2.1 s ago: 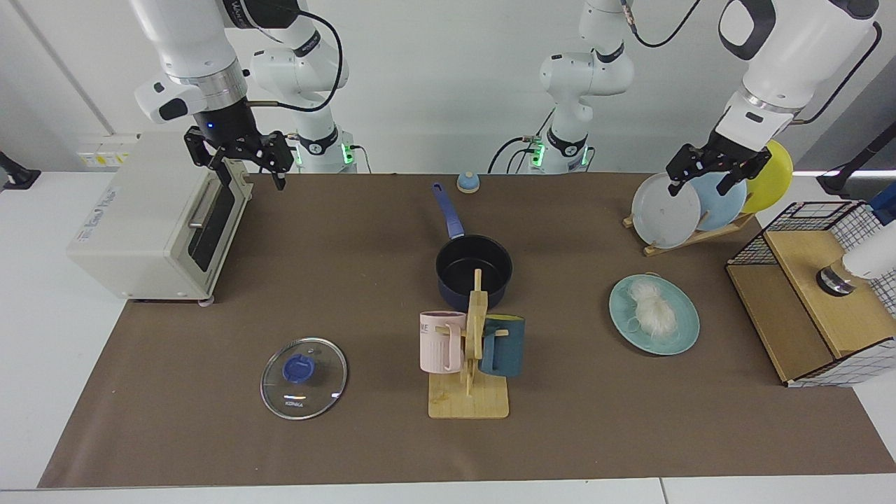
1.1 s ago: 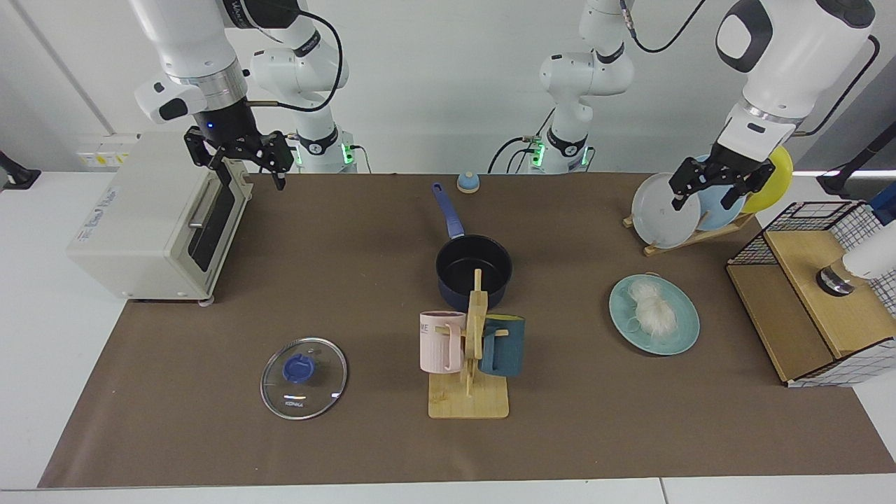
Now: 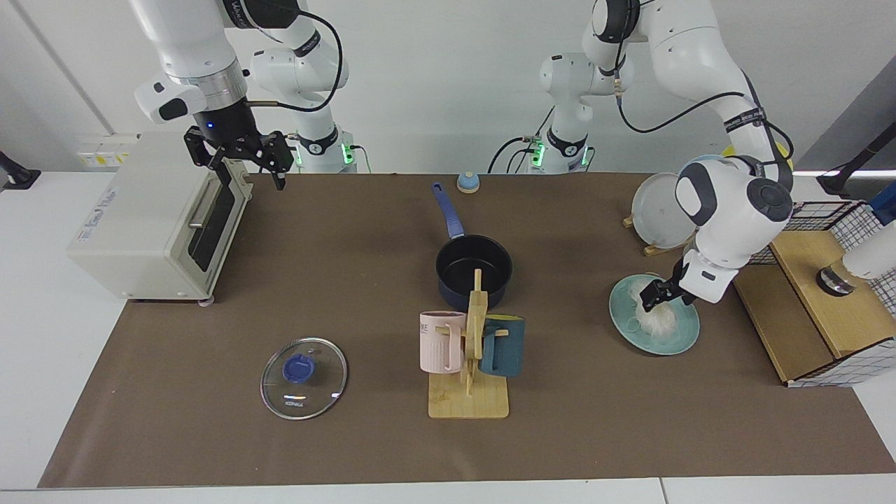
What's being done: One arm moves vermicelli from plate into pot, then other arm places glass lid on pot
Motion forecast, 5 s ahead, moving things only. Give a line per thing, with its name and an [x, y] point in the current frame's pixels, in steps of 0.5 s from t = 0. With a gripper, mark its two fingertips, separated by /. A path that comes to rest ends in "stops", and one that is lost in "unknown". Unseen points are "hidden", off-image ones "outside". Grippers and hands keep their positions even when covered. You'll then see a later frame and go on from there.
white vermicelli bundle: [652, 309] [652, 310] [656, 306] [661, 281] [615, 230] [520, 245] [480, 256] [474, 271] stops
robot's left gripper: [649, 307]/[685, 301] [634, 318]/[668, 311] [639, 313]/[657, 309] [659, 293]/[675, 288] [616, 232]/[631, 227] [506, 252]/[521, 249] [467, 259]/[482, 257] [463, 272]/[478, 271] [461, 272]/[495, 268] [544, 245]/[581, 235] [634, 200]/[675, 195]
robot's right gripper: [231, 184]/[281, 188] [231, 184]/[281, 188] [231, 184]/[281, 188] [231, 184]/[281, 188] [231, 184]/[281, 188] [229, 184]/[279, 188] [222, 185]/[272, 190] [227, 274]/[276, 279] [259, 344]/[306, 347] [268, 367]/[313, 369] [277, 381]/[322, 380]

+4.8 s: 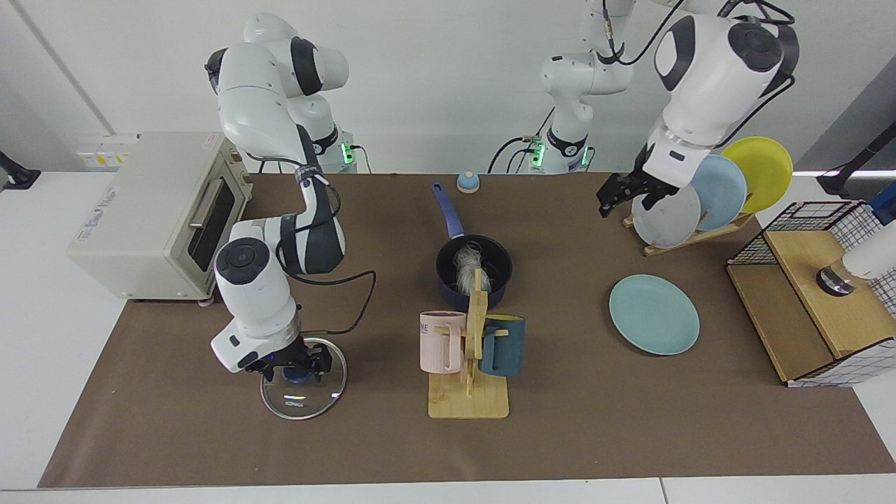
glass lid with blue knob: [304, 378] [303, 377] [300, 374] [298, 354] [317, 288] [370, 247] [432, 232] [461, 248] [473, 258] stops
robot's left gripper: [608, 212]/[647, 206] [653, 198]/[696, 195] stops
robot's right gripper: [275, 378]/[319, 378] [282, 380]/[325, 378] [291, 381]/[311, 381] [287, 365]/[307, 365] [304, 286]/[325, 287] [364, 248]/[384, 249] [430, 235]/[449, 236] [458, 254]/[475, 254] [465, 263]/[482, 264] [465, 266]/[483, 266] [468, 270]/[485, 270]

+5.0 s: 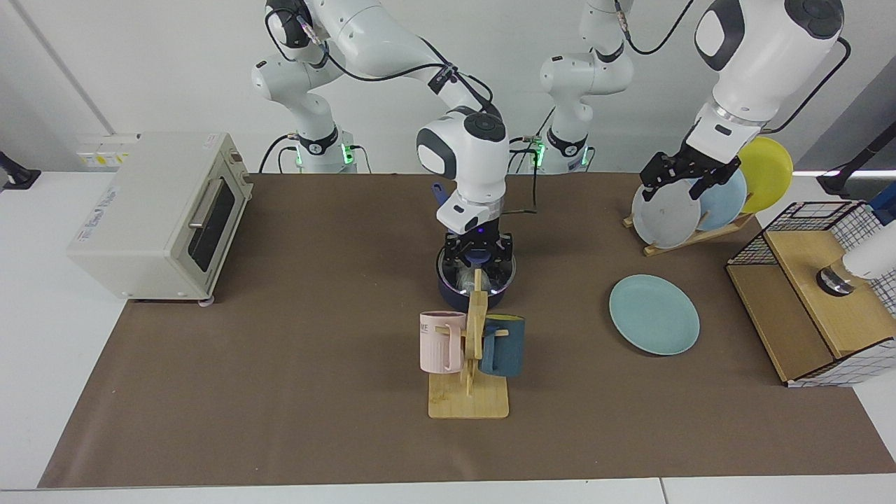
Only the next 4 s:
robot's right gripper: [468, 270]/[485, 270] [467, 270]/[484, 270] [465, 269]/[482, 269] [456, 263]/[494, 263] [426, 252]/[469, 257] [308, 232]/[357, 240] [233, 232]/[284, 239] [232, 204]/[281, 208] [236, 197]/[284, 201]

